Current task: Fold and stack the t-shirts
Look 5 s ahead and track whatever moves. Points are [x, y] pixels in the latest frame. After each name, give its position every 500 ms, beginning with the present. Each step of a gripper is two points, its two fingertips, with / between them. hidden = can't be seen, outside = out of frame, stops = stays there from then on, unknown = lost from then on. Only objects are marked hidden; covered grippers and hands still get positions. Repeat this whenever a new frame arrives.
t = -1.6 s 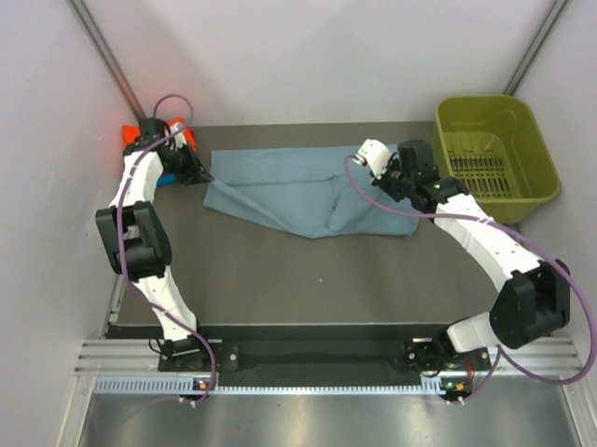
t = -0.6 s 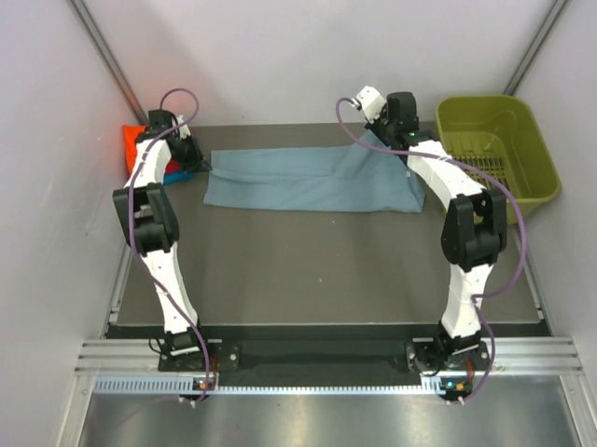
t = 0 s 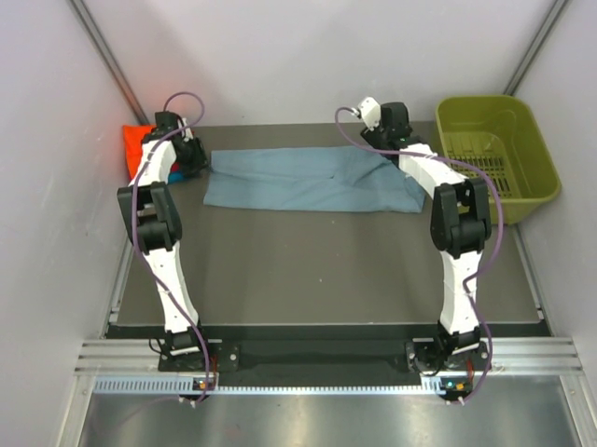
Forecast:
robot's left gripper: [202, 176]/[212, 171] [204, 174]/[214, 168] [223, 200]/[230, 196] [217, 200]/[223, 197] [217, 200]/[223, 197] [219, 200]/[225, 197] stops
robot's right gripper: [385, 142]/[399, 128] [375, 134]/[391, 125] [354, 156]/[364, 153] [350, 153]/[359, 150] [351, 159]/[357, 157] [354, 158]/[354, 158] [349, 154]/[353, 153] [344, 156]/[348, 155] [347, 154]/[350, 153] [347, 158]/[351, 157] [349, 161]/[349, 161]

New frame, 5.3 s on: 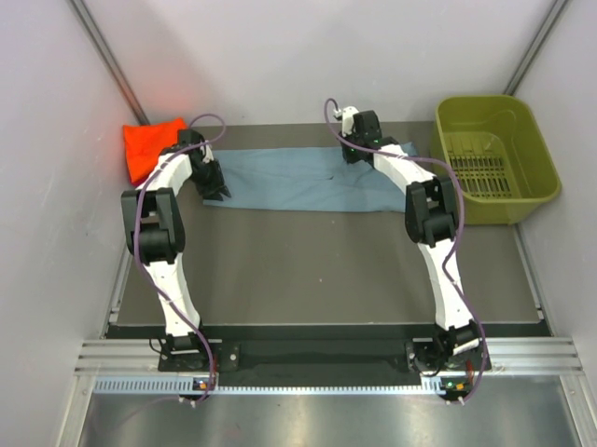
robot's left gripper: [223, 199]/[230, 196] [224, 199]/[231, 196] [198, 191]/[211, 185] [204, 200]/[216, 193] [212, 203]/[213, 202] [216, 212]/[216, 212] [203, 202]/[213, 196] [202, 205]/[213, 200] [208, 202]/[208, 202] [215, 223]/[215, 223] [226, 243]/[226, 243]
robot's right gripper: [344, 157]/[344, 157] [331, 149]/[342, 143] [363, 152]/[380, 147] [393, 193]/[409, 191] [395, 198]/[411, 197] [401, 213]/[416, 212] [401, 210]/[416, 209] [400, 209]/[414, 208] [401, 208]/[411, 207] [401, 196]/[408, 195] [397, 173]/[404, 172]

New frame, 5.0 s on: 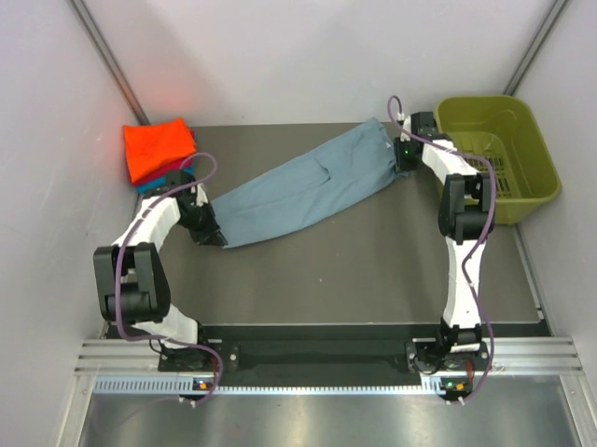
grey-blue t-shirt: [308, 187] [305, 192] [301, 197] [301, 197] [301, 197] [301, 197] [301, 197] [301, 197] [302, 199] [304, 206] [306, 209]
robot's left gripper: [227, 244]/[227, 244] [235, 265]/[236, 264] [223, 228]/[235, 224] [205, 213]/[216, 210] [205, 218]/[214, 215] [203, 218]/[215, 214] [206, 215]/[217, 211] [208, 222]/[215, 220] [226, 238]/[226, 238] [232, 257]/[232, 257] [235, 263]/[235, 263]
robot's right gripper: [396, 171]/[403, 170] [387, 161]/[402, 159] [391, 151]/[409, 153] [363, 179]/[379, 182] [356, 179]/[373, 181] [360, 179]/[376, 180] [364, 169]/[381, 170] [365, 166]/[381, 168] [363, 162]/[378, 165] [357, 151]/[372, 155] [351, 142]/[364, 147]

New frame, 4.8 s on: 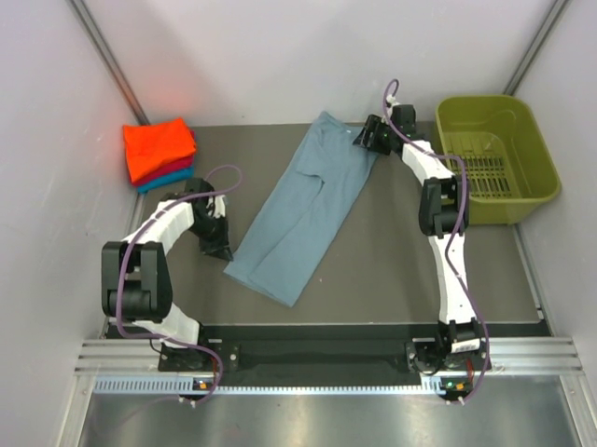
robot's left gripper: [232, 260]/[232, 260] [242, 266]/[242, 266] [256, 278]/[256, 278] [256, 263]/[256, 263] [246, 253]/[259, 252] [235, 252]/[249, 250] [231, 251]/[243, 247] [228, 251]/[239, 247] [228, 258]/[239, 254] [242, 283]/[252, 276] [257, 283]/[267, 276]
robot's right gripper: [353, 145]/[367, 149] [345, 139]/[358, 144] [337, 138]/[350, 143] [347, 147]/[361, 151] [351, 210]/[364, 218] [324, 287]/[336, 293] [310, 298]/[321, 303] [303, 296]/[306, 297] [337, 296]/[337, 296] [348, 293]/[348, 293] [348, 291]/[348, 291]

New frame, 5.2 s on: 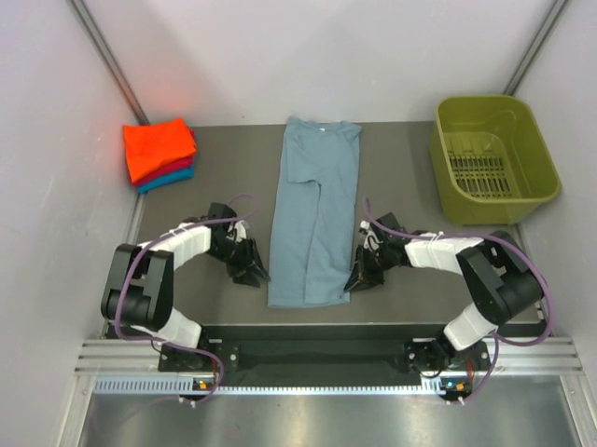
grey-blue t-shirt: [314, 213] [314, 213] [314, 213] [317, 198] [318, 181] [318, 179] [318, 174] stops
robot's left gripper: [261, 285]/[270, 279] [270, 292]/[276, 288] [276, 294]/[276, 294] [281, 256]/[281, 256] [280, 208]/[280, 208] [287, 184]/[287, 184] [286, 176]/[286, 176] [286, 176]/[286, 176] [283, 170]/[289, 169] [252, 184]/[267, 176] [265, 221]/[277, 210]
robot's right gripper: [347, 289]/[347, 289] [347, 288]/[347, 288] [347, 285]/[347, 285] [350, 264]/[350, 264] [350, 209]/[350, 209] [351, 196]/[351, 196] [349, 186]/[349, 186] [350, 183]/[350, 183] [347, 176]/[358, 176] [352, 193]/[365, 195] [350, 221]/[360, 226]

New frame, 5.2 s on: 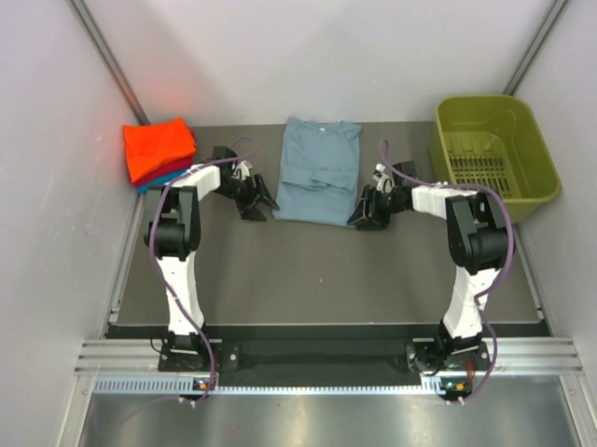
grey-blue t-shirt: [318, 172] [318, 172] [320, 173] [322, 181] [318, 188] [316, 182] [315, 177] stops
robot's left gripper: [267, 219]/[279, 209] [280, 217]/[281, 216] [281, 211]/[281, 211] [291, 198]/[291, 198] [286, 212]/[286, 212] [280, 171]/[280, 171] [282, 155]/[282, 155] [280, 152]/[286, 151] [265, 132]/[282, 129] [257, 172]/[271, 164] [269, 185]/[280, 175]
robot's right gripper: [349, 223]/[358, 228] [348, 224]/[350, 225] [353, 209]/[353, 209] [363, 214]/[363, 214] [367, 210]/[367, 210] [356, 170]/[356, 170] [351, 152]/[351, 152] [348, 154]/[352, 155] [346, 134]/[362, 136] [328, 162]/[342, 165] [327, 177]/[341, 181]

